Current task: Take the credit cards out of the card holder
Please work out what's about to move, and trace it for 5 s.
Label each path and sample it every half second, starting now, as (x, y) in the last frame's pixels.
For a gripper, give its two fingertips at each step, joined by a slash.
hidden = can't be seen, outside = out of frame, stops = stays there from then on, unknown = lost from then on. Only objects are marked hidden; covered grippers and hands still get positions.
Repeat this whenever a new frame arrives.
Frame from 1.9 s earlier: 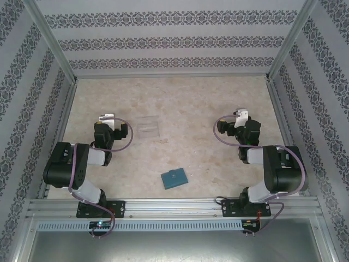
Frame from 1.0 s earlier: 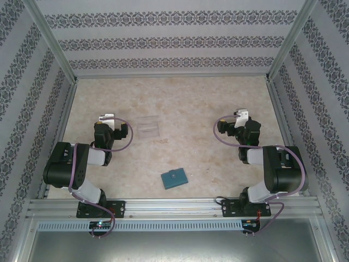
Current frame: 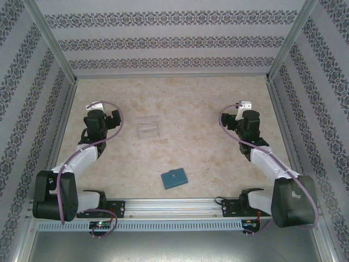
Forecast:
clear acrylic card stand: (148, 127) (148, 127) (148, 127) (148, 127) (148, 127) (150, 127) (154, 126) (165, 124) (172, 123) stops
robot's left gripper: (97, 113)/(116, 110) (112, 122)/(125, 118) (132, 119)/(138, 118) (137, 120)/(141, 119) (139, 122)/(140, 121) (141, 121)/(143, 120) (144, 121)/(145, 121) (160, 117)/(162, 117) (163, 117)/(165, 117) (162, 116)/(166, 116) (151, 117)/(158, 117)
robot's right gripper: (223, 113)/(241, 113) (214, 123)/(229, 124) (212, 128)/(228, 129) (213, 128)/(229, 129) (213, 128)/(229, 129) (214, 129)/(230, 130) (215, 128)/(231, 129) (215, 127)/(231, 128) (215, 127)/(231, 128) (210, 129)/(225, 129) (187, 150)/(197, 139)

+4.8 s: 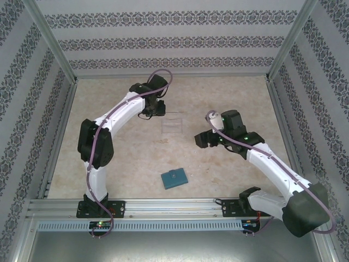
teal card holder: (174, 179) (174, 179) (174, 179) (174, 179) (174, 179) (174, 179) (173, 170) (171, 162) stops
robot's left gripper: (157, 113)/(163, 113) (136, 121)/(143, 120) (122, 121)/(130, 120) (121, 128)/(128, 127) (122, 128)/(130, 127) (122, 128)/(130, 126) (121, 128)/(129, 126) (120, 127)/(128, 126) (121, 128)/(130, 127) (142, 138)/(150, 138) (164, 151)/(171, 152)
robot's right gripper: (196, 138)/(209, 132) (178, 166)/(185, 150) (169, 158)/(186, 156) (167, 163)/(183, 176) (167, 173)/(181, 188) (169, 175)/(180, 186) (169, 167)/(183, 174) (165, 163)/(179, 161) (164, 159)/(181, 155) (172, 152)/(186, 153) (181, 153)/(191, 156)

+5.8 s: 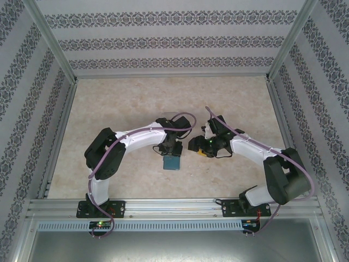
robot's left gripper: (172, 155)/(179, 156) (170, 157)/(178, 158) (170, 159)/(175, 160) (172, 160)/(174, 160) (171, 160)/(172, 160) (170, 157)/(170, 157) (161, 160)/(162, 159) (160, 162)/(161, 162) stops
robot's right gripper: (189, 149)/(198, 153) (189, 151)/(198, 154) (189, 151)/(198, 154) (182, 157)/(190, 160) (174, 158)/(181, 160) (176, 158)/(179, 159) (180, 156)/(185, 157) (170, 152)/(186, 152) (165, 150)/(184, 148) (168, 151)/(187, 149) (171, 150)/(190, 148)

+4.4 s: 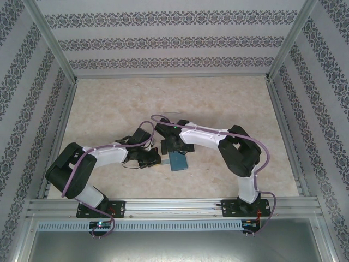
teal card holder: (178, 160) (178, 160) (179, 160) (179, 160) (178, 160) (175, 160) (174, 159) (173, 159) stops
black credit card: hidden hidden hidden (178, 160) (177, 160) (171, 159) (168, 159) stops
robot's left gripper: (162, 163)/(163, 163) (162, 163)/(163, 163) (162, 163)/(163, 163) (162, 163)/(162, 163) (161, 162)/(161, 162) (153, 162)/(153, 161) (150, 160)/(151, 160) (147, 157)/(149, 157) (148, 149)/(151, 148) (162, 152)/(163, 152) (164, 155)/(164, 154)
robot's right gripper: (168, 151)/(187, 149) (171, 151)/(189, 148) (172, 149)/(191, 146) (178, 151)/(196, 146) (184, 160)/(200, 155) (187, 160)/(203, 156) (187, 163)/(203, 159) (185, 164)/(201, 160) (185, 162)/(200, 159) (183, 156)/(193, 155) (174, 152)/(178, 152)

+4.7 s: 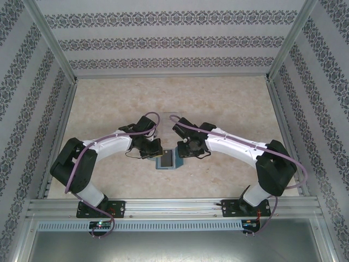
robot's right gripper: (182, 155)/(189, 154) (171, 152)/(175, 152) (175, 156)/(179, 157) (169, 155)/(173, 156) (169, 156)/(172, 157) (168, 157)/(172, 158) (170, 157)/(175, 158) (171, 156)/(176, 157) (172, 156)/(177, 158) (172, 157)/(175, 158) (173, 157)/(174, 158)

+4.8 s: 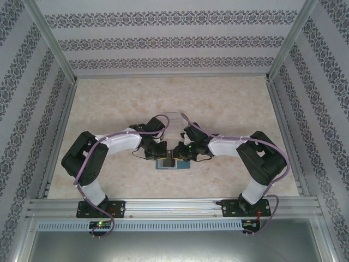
black credit card: (169, 158) (173, 159) (177, 159) (178, 159) (177, 159) (176, 158) (178, 152) (177, 142) (173, 128) (170, 120) (174, 122)
robot's left gripper: (167, 158)/(167, 158) (167, 158)/(167, 158) (166, 157)/(167, 157) (166, 157)/(167, 157) (166, 157)/(167, 157) (166, 157)/(167, 157) (166, 154)/(166, 154) (160, 157)/(160, 156) (156, 156)/(157, 156) (155, 155)/(155, 155) (154, 154)/(154, 154)
robot's right gripper: (173, 157)/(175, 158) (174, 157)/(174, 157) (181, 157)/(181, 157) (185, 158)/(185, 158) (179, 157)/(181, 157) (178, 157)/(179, 157) (179, 151)/(180, 151) (178, 142)/(178, 142) (175, 128)/(175, 127) (171, 118)/(171, 118) (175, 120)/(175, 120)

